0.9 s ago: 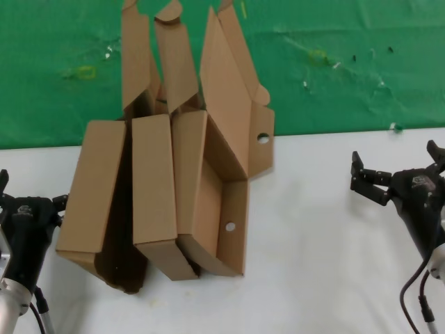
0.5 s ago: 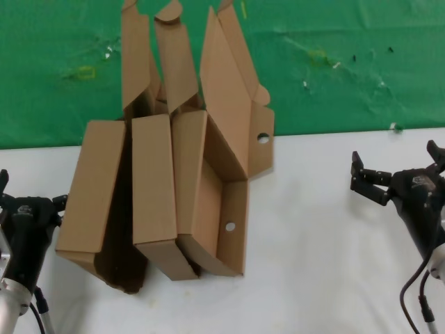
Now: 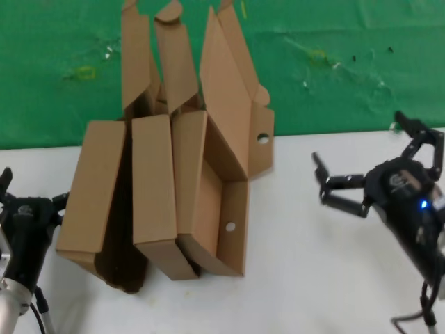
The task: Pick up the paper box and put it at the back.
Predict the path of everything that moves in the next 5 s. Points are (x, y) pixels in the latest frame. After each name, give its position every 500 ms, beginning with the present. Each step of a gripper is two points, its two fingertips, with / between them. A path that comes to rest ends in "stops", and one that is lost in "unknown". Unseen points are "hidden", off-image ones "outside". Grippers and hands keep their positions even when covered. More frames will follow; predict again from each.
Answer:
open brown cardboard box: (222, 157) (222, 157) (222, 157) (222, 157) (222, 157) (223, 155) (249, 139) (292, 115) (335, 90) (335, 80) (325, 73)
robot's left gripper: (10, 174)/(87, 172) (21, 170)/(79, 168) (36, 165)/(67, 165) (45, 164)/(59, 163) (50, 163)/(55, 163) stops
robot's right gripper: (325, 156)/(406, 117) (304, 252)/(350, 177) (267, 303)/(287, 220) (229, 297)/(244, 225) (218, 282)/(230, 231) (218, 271)/(224, 247) (241, 250)/(244, 243) (334, 196)/(336, 190) (359, 164)/(360, 159) (384, 126)/(385, 122) (357, 123)/(357, 118)

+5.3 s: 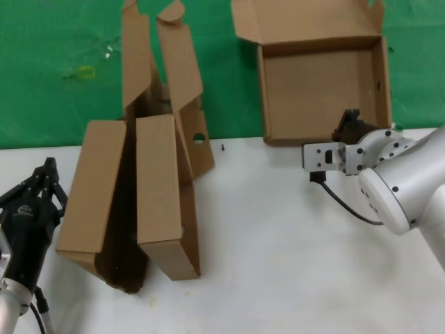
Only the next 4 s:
robot's left gripper: (50, 163)/(55, 163) (50, 163)/(55, 163) (50, 163)/(55, 163) (50, 163)/(55, 163) (48, 163)/(57, 163) (38, 165)/(65, 164) (22, 169)/(78, 168) (11, 173)/(85, 172) (8, 175)/(88, 173)
robot's right gripper: (336, 132)/(336, 128) (332, 123)/(333, 116) (335, 100)/(338, 80) outside (295, 28)/outside (275, 57)/outside (280, 77)/(353, 20) (307, 102)/(382, 65) (343, 140)/(418, 123)

